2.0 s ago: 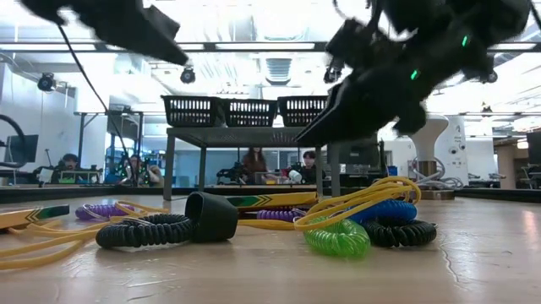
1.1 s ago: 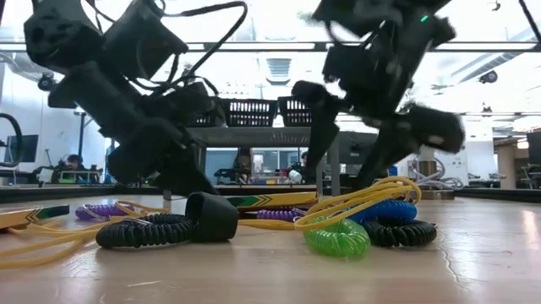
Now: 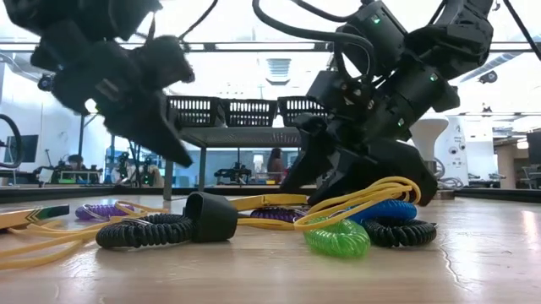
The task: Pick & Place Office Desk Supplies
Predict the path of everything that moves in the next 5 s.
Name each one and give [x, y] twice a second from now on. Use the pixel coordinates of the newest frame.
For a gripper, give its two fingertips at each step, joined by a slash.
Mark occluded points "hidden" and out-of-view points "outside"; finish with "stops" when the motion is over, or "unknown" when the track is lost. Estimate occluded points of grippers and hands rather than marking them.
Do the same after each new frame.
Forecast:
yellow and green crayon box: [258, 202] [243, 203] [228, 204] [218, 196] [225, 167] [224, 148] [224, 149] [220, 139] [217, 129] [212, 118] [204, 95]
black strap loop: [211, 217] [201, 211] [191, 204] [177, 200] [158, 193] [176, 203] [182, 205] stops
purple spiral keychain: [277, 216] [271, 217] [264, 218] stops
yellow rubber band: [320, 208] [313, 208] [306, 209] [302, 209] [305, 211] stops
yellow rubber band: [358, 204] [354, 206] [351, 207] [347, 208] stops
blue spiral keychain: [378, 213] [371, 212] [364, 211] [358, 211] stops
robot's left gripper: [189, 168]/[189, 167] [209, 211]/[208, 211] [227, 206]/[226, 206] [235, 184]/[235, 184] [209, 125]/[198, 120] [187, 107]/[177, 115] [197, 121]/[193, 126] [206, 113]/[201, 114] [214, 121]/[211, 123] [198, 95]/[195, 95] [200, 10]/[200, 10]
robot's right gripper: [305, 217]/[284, 196] [298, 205]/[270, 178] [264, 218]/[239, 188] [253, 207]/[243, 195] [248, 167]/[247, 165] [238, 138]/[238, 139] [236, 135]/[237, 136] [235, 130]/[235, 131] [231, 119]/[231, 120] [236, 124]/[237, 126] [243, 137]/[244, 138]

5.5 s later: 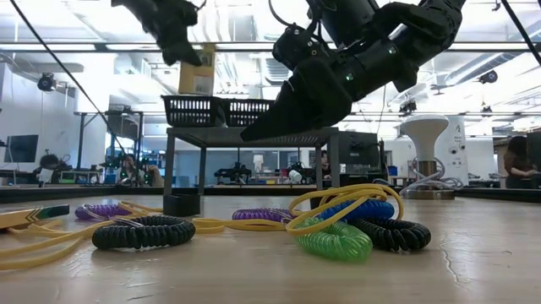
yellow and green crayon box: [197, 72] [198, 91] [201, 99] hidden hidden hidden hidden hidden hidden hidden hidden
robot's left gripper: [199, 68]/[199, 66] [202, 88]/[201, 85] [209, 96]/[209, 91] [210, 92]/[211, 87] [213, 87]/[213, 87] [226, 63]/[226, 60] [198, 80]/[191, 75] [182, 113]/[178, 111] [153, 163]/[145, 167] [164, 149]/[153, 162] outside
robot's right gripper: [243, 137]/[244, 138] [243, 137]/[243, 137] [243, 137]/[243, 138] [243, 138]/[243, 138] [243, 138]/[243, 138] [243, 140]/[243, 140] [230, 116]/[231, 117] [225, 107]/[226, 108] [219, 98]/[221, 99] stops

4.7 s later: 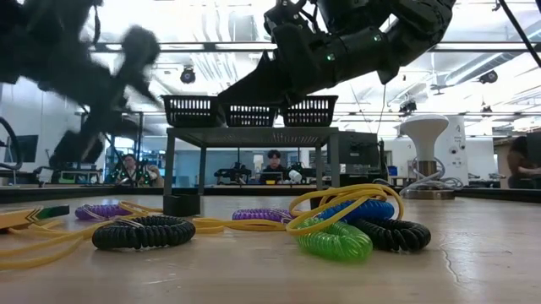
black strap loop: [182, 205] [182, 205] [182, 205] [182, 205] [182, 205] [182, 205] [182, 205] [182, 205] [182, 205] [184, 205] [196, 179]
robot's left gripper: [180, 116]/[171, 132] outside [175, 39]/[163, 23] [168, 73]/[158, 59] [184, 52]/[172, 40] [183, 54]/[171, 44] [162, 85]/[149, 75] [160, 74]/[147, 65] [150, 100]/[145, 91] [147, 107]/[143, 96] [143, 112]/[139, 103]
robot's right gripper: [220, 98]/[221, 100] [220, 100]/[222, 101] [221, 101]/[222, 103] [220, 99]/[221, 101] [218, 94]/[219, 97] [210, 73]/[211, 78] [262, 99]/[261, 106] [275, 116]/[272, 122] [241, 103]/[242, 119] [170, 204]/[189, 200] [186, 176]/[187, 176]

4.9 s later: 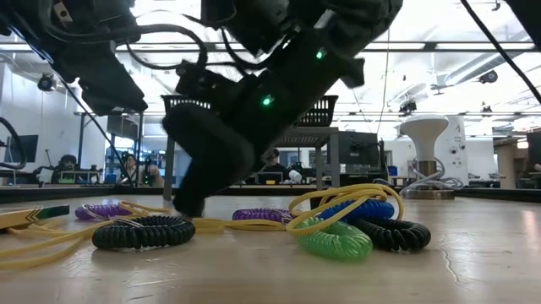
black strap loop: [188, 205] [227, 73] [250, 94] hidden hidden hidden hidden hidden hidden hidden hidden
purple spiral keychain: [262, 217] [262, 217] [262, 217] [262, 217] [262, 217] [262, 217] [262, 217] [264, 217] [263, 185] [260, 90] [290, 86]
robot's right gripper: [179, 200]/[184, 199] [227, 48]/[227, 48] [247, 84]/[250, 86] [245, 69]/[253, 75] [240, 71]/[249, 82] [248, 35]/[253, 49] [272, 120]/[272, 135] [261, 222]/[261, 218] [259, 185]/[259, 184] [252, 48]/[252, 48] [290, 73]/[291, 73]

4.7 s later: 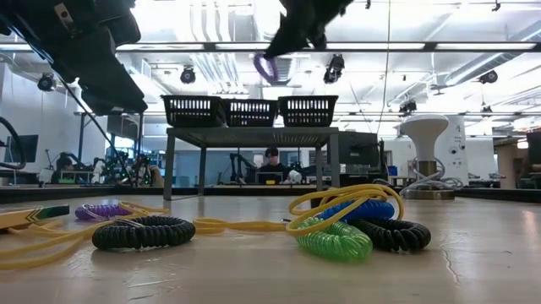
purple spiral keychain: [266, 68] [305, 98] hidden hidden hidden hidden hidden hidden hidden hidden hidden
yellow rubber band: [306, 211] [306, 211] [306, 211] [306, 211] [306, 211] [306, 211] [306, 211] [307, 212] [309, 186] [320, 186] [327, 206]
robot's left gripper: [146, 109]/[141, 99] [145, 109]/[141, 99] [145, 109]/[141, 99] [145, 110]/[141, 100] [148, 107]/[144, 97] [204, 52]/[194, 36] [230, 162]/[227, 160] [261, 214]/[263, 220] [272, 158]/[272, 158] outside [252, 48]/[252, 48]
robot's right gripper: [266, 59]/[266, 59] [304, 90]/[305, 90] [300, 99]/[304, 100] [296, 50]/[299, 55] [347, 26]/[337, 37] [352, 126]/[349, 126] [362, 123]/[359, 124] stops

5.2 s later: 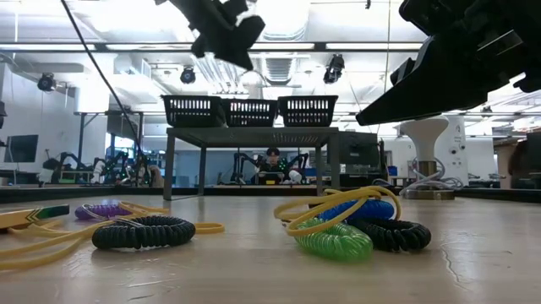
black strap loop: [328, 208] [328, 208] [328, 208] [328, 208] [328, 208] [328, 208] [392, 169] hidden hidden [253, 95] hidden
yellow rubber band: [328, 207] [328, 207] [328, 207] [328, 207] [328, 207] [328, 207] [362, 199] [381, 199] [385, 201] stops
yellow rubber band: [343, 211] [343, 211] [343, 211] [343, 211] [343, 211] [343, 211] [370, 206] [392, 209] [399, 213] stops
blue spiral keychain: [355, 212] [355, 212] [355, 212] [355, 212] [355, 212] [355, 212] [363, 211] [368, 211] stops
robot's left gripper: [250, 68]/[250, 68] [237, 82]/[246, 82] [243, 39]/[249, 30] [212, 6]/outside [238, 143]/[240, 136] [239, 153]/[241, 149] [238, 156]/[240, 152] [238, 157]/[240, 153] [236, 161]/[238, 158] [233, 167]/[235, 164] [233, 167]/[235, 164]
robot's right gripper: [362, 120]/[359, 122] [362, 120]/[359, 122] [362, 122]/[360, 123] [358, 115]/[356, 117] [368, 153]/[360, 161] [360, 199]/[352, 199] [397, 176]/[396, 176] [415, 17]/[413, 18] [249, 56]/[249, 56] [252, 107]/[253, 108] [252, 53]/[257, 58]

